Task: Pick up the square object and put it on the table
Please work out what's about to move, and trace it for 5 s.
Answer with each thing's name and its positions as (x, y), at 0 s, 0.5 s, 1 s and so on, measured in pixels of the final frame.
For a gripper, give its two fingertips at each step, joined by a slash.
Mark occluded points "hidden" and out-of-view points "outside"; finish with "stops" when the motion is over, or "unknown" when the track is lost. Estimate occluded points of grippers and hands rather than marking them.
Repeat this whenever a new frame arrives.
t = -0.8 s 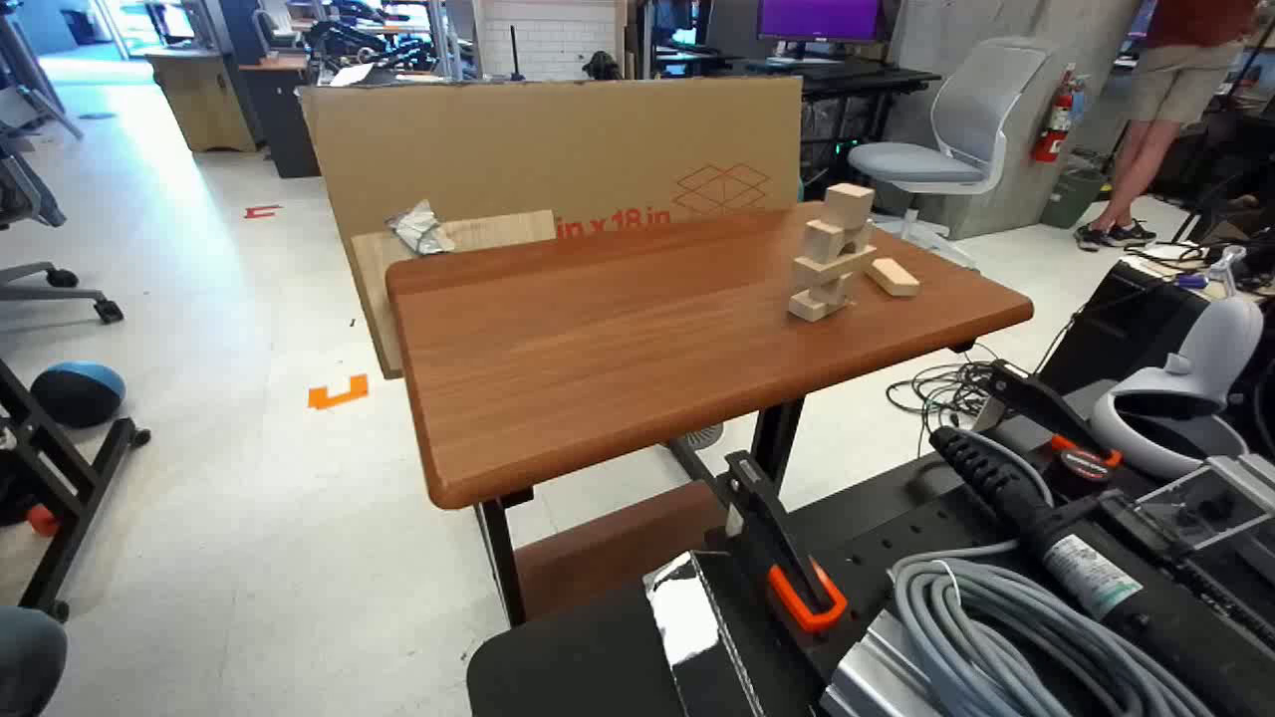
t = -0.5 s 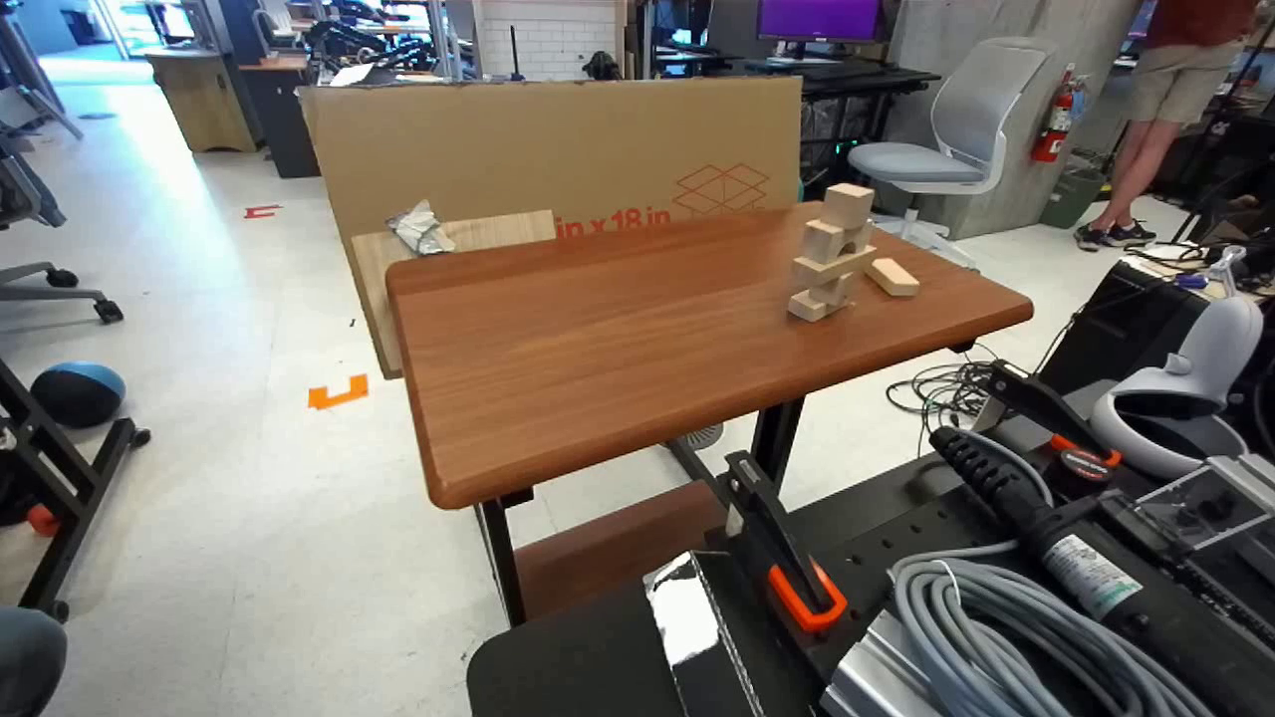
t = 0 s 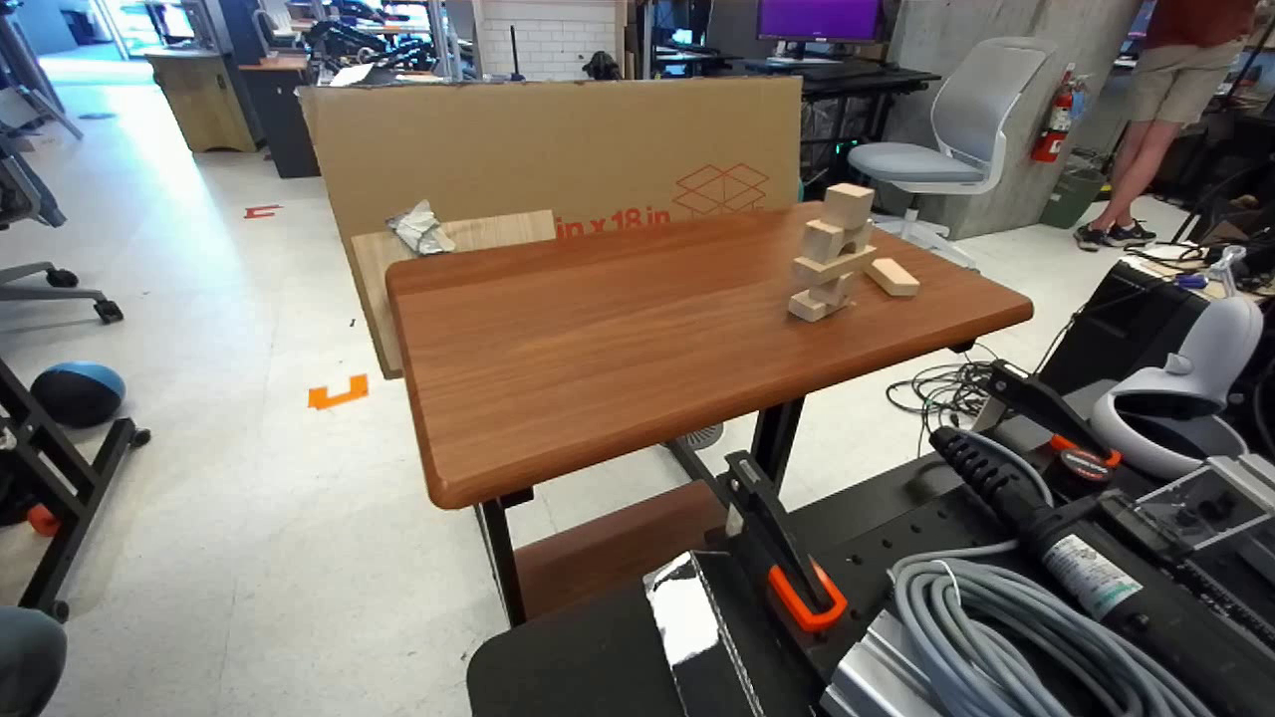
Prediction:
square wooden block: (849, 205) (849, 205) (849, 205) (849, 205) (849, 205) (849, 205) (849, 205) (849, 205) (857, 204) (857, 198) (836, 149)
black robot gripper: outside outside outside outside outside (811, 137)/(896, 127) (816, 159)/(900, 146) (815, 188)/(896, 169) (832, 207)/(879, 191) (835, 207)/(868, 193) (815, 158)/(847, 146)

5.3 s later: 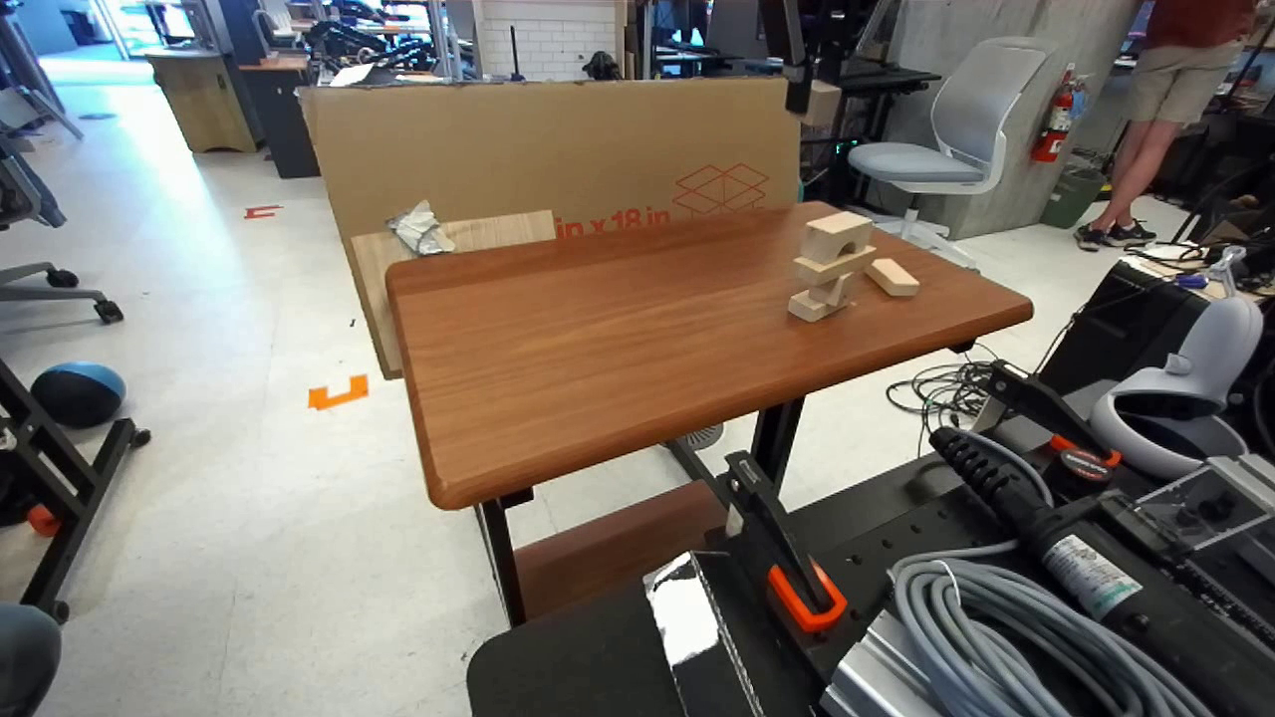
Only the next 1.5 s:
square wooden block: (817, 104) (805, 144) (788, 205) (777, 237)
black robot gripper: (797, 112)/(827, 102) (789, 151)/(816, 142) (775, 211)/(799, 200) (765, 243)/(787, 231)

